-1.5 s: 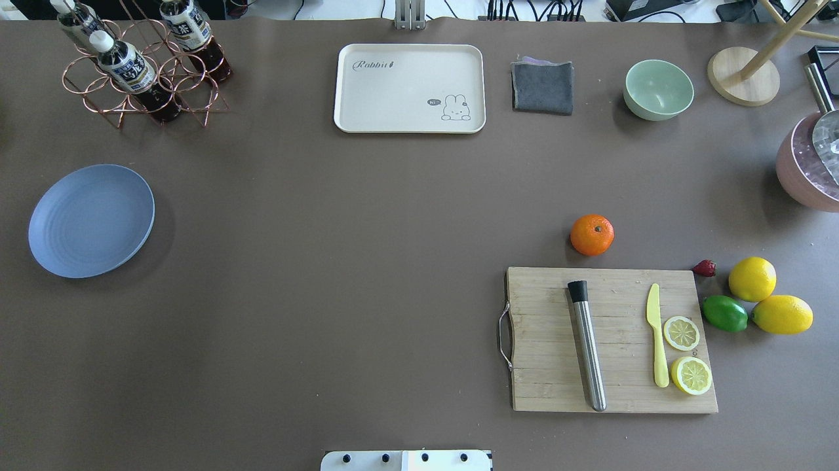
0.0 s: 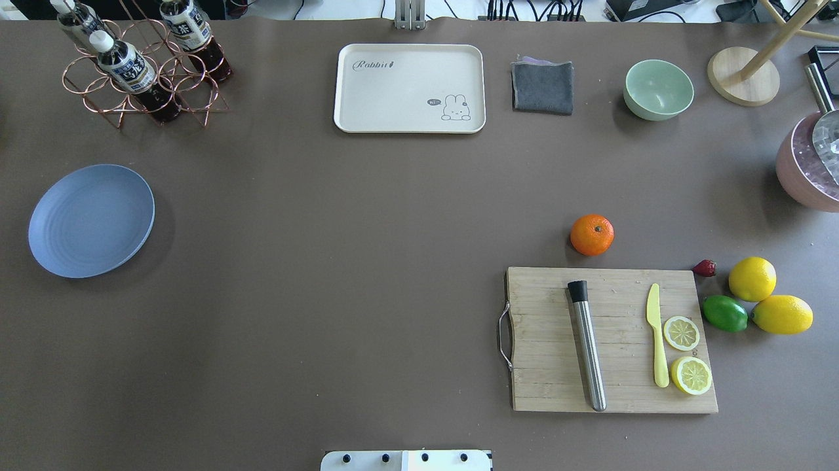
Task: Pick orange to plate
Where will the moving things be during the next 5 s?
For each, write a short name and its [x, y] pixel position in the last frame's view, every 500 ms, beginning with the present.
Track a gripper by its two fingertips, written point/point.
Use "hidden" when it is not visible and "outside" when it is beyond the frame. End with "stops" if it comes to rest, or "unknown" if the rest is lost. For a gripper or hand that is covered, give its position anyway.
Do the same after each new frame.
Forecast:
blue plate: [92, 221] [92, 221] [92, 221] [92, 221] [92, 221] [92, 221] [92, 221] [92, 221] [92, 221] [92, 221] [125, 208]
robot's left gripper: outside outside outside outside outside outside outside [4, 224]/[47, 227] [13, 226]/[51, 228] [20, 226]/[52, 227] [39, 225]/[46, 225]

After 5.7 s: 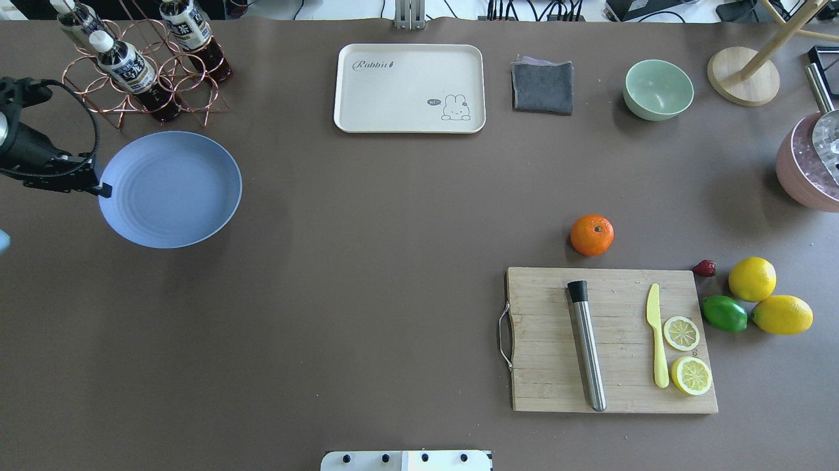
blue plate: [170, 190] [297, 211] [383, 249] [403, 258] [418, 266] stops
orange: [591, 235] [591, 235] [591, 235] [591, 235] [591, 235] [587, 233] [553, 226] [469, 228] [427, 256] [422, 264] [421, 264]
robot's left gripper: [113, 197]/[115, 197] [264, 228]/[266, 227] [344, 273]/[346, 272] [360, 280]/[363, 279] [346, 282]/[375, 273] [338, 283]/[381, 270] [332, 277]/[376, 263] [270, 243]/[314, 232] [233, 227]/[277, 220] stops
robot's right gripper: outside [736, 164]/[779, 151] [628, 192]/[673, 181] [586, 215]/[629, 203] [572, 232]/[615, 219] [573, 235]/[612, 223] [536, 219]/[571, 210] [441, 225]/[480, 221] [406, 254]/[445, 248] [402, 263]/[440, 257] [396, 256]/[445, 249]

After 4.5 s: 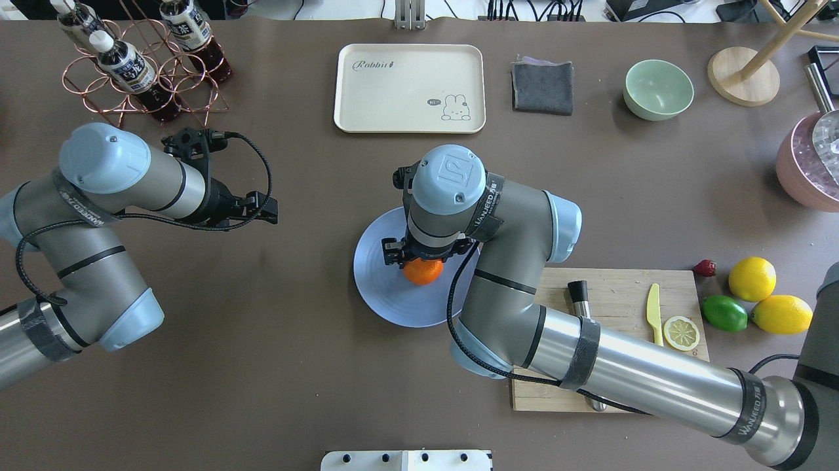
robot's left gripper: [231, 227]/[275, 220] [230, 224]/[274, 217] [155, 166]/[202, 159] outside/[33, 130] outside outside outside outside outside outside outside
robot's right gripper: [402, 263]/[440, 257] [396, 257]/[444, 249] [484, 189]/[536, 185] [683, 140]/[732, 129] outside outside outside outside stops

